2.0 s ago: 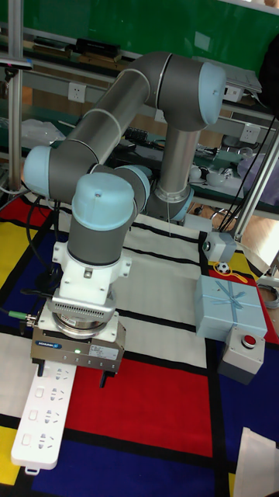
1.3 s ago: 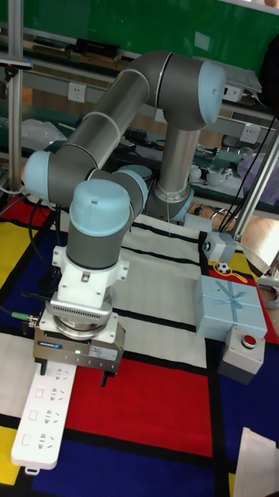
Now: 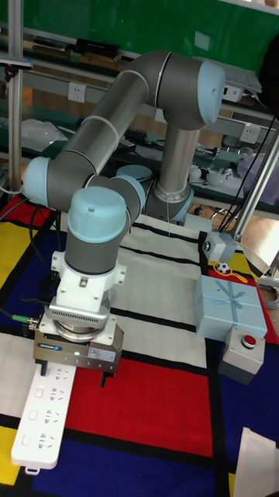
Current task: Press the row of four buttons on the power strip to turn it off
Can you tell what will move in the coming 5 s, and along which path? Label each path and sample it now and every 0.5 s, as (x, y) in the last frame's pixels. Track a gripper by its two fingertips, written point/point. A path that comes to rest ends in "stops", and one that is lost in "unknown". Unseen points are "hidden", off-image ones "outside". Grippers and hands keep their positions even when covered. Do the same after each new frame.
robot gripper: (43, 375)/(102, 386) (45, 375)/(101, 386) (45, 376)/(100, 387) (42, 382)/(99, 392) (38, 388)/(98, 397) (39, 397)/(99, 405) (40, 398)/(98, 406) (40, 398)/(98, 407) (40, 397)/(97, 406) (40, 396)/(97, 405) (42, 397)/(95, 405)

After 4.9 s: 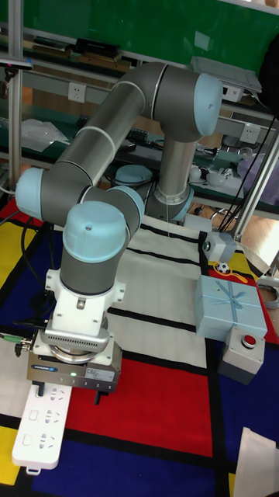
robot gripper: (41, 396)/(96, 404) (45, 402)/(92, 409) (49, 409)/(88, 413) (50, 412)/(84, 416) (49, 413)/(80, 417) (47, 414)/(80, 418) (45, 415)/(82, 418) (42, 415)/(85, 418) (49, 418)/(97, 418) (58, 420)/(111, 419) (55, 420)/(111, 419)

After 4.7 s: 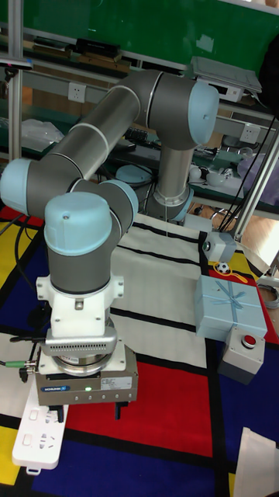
robot gripper: (61, 421)/(117, 419) (51, 419)/(107, 419) (41, 417)/(97, 418) (33, 416)/(89, 418) (33, 416)/(89, 420) (34, 417)/(89, 421) (33, 419)/(89, 424) (33, 419)/(89, 424) (33, 418)/(89, 423) (35, 418)/(91, 423) (38, 419)/(95, 424)

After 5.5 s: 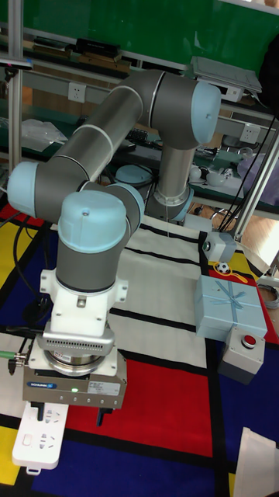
robot gripper: (41, 420)/(99, 425) (45, 421)/(104, 425) (50, 422)/(109, 426) (39, 435)/(99, 441) (29, 448)/(88, 456) (25, 448)/(84, 458) (25, 448)/(81, 457) (28, 448)/(79, 456) (31, 448)/(78, 454) (31, 446)/(76, 452) (30, 444)/(75, 450)

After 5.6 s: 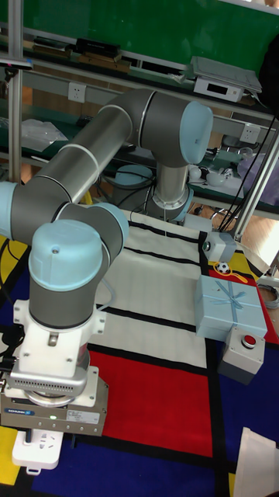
robot gripper: (28, 442)/(73, 447) (28, 443)/(72, 448) (27, 444)/(71, 450) (27, 444)/(71, 449) (26, 443)/(71, 448) (26, 442)/(70, 446) (32, 445)/(74, 449) (38, 448)/(79, 451) (47, 454)/(82, 457) (60, 465)/(85, 467) (73, 475)/(87, 476)

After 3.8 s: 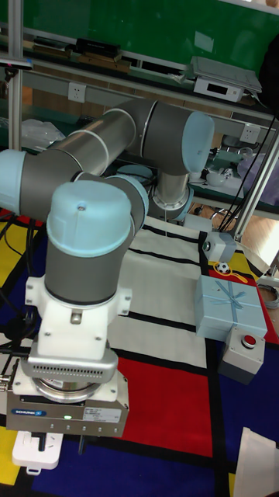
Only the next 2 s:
robot gripper: (41, 450)/(81, 453) (54, 461)/(84, 463) (68, 471)/(86, 473) (78, 480)/(88, 481) (75, 482)/(86, 483)

